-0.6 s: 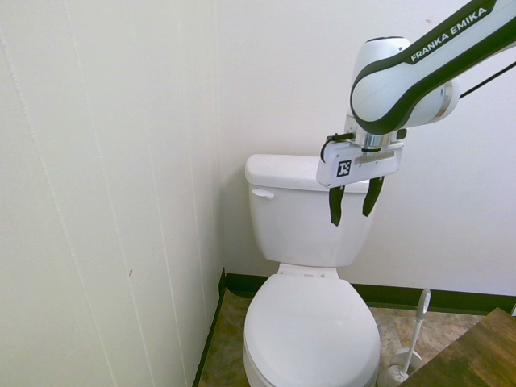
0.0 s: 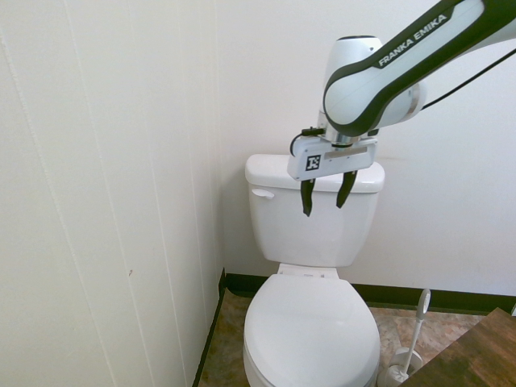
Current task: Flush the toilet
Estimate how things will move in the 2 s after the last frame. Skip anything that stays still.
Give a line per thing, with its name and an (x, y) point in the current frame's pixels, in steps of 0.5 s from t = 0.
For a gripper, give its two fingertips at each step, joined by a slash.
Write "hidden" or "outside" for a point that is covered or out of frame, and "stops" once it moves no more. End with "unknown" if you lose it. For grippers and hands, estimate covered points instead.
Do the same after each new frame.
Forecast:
robot gripper: (308, 216)/(339, 208) (281, 201)/(310, 196) (253, 186)/(282, 183) (248, 178)/(271, 178) (257, 182)/(267, 181)

